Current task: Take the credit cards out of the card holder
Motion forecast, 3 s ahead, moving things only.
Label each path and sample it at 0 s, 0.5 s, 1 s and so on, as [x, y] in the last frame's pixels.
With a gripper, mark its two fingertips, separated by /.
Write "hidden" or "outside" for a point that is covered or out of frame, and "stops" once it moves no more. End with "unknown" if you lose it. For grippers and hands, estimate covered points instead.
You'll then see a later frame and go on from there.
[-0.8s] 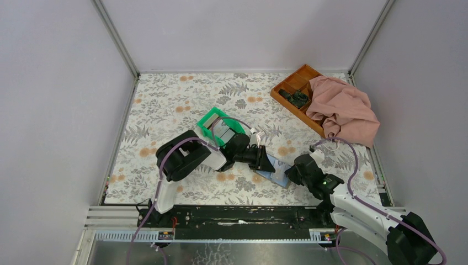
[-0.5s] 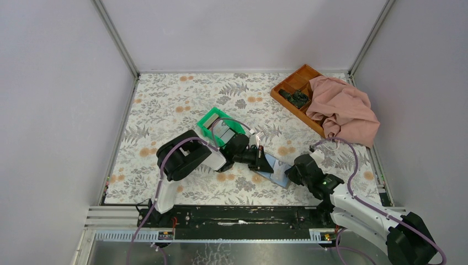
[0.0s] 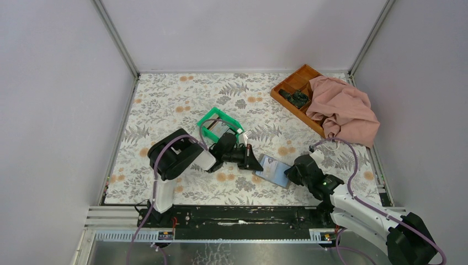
white credit card: [268, 168] [266, 153] [243, 113] [223, 123] [222, 128] [223, 130] hidden
robot's left gripper: [263, 168]/[263, 168] [261, 154]/[261, 154] [240, 113]/[240, 113] [219, 122]/[219, 122] [219, 124]/[219, 124] [212, 116]/[217, 120] [257, 139]/[257, 139]
robot's right gripper: [286, 172]/[286, 172] [285, 171]/[285, 171] [278, 170]/[278, 170] [271, 167]/[271, 167] [271, 168]/[271, 168] [272, 170]/[273, 170] [271, 164]/[271, 164]

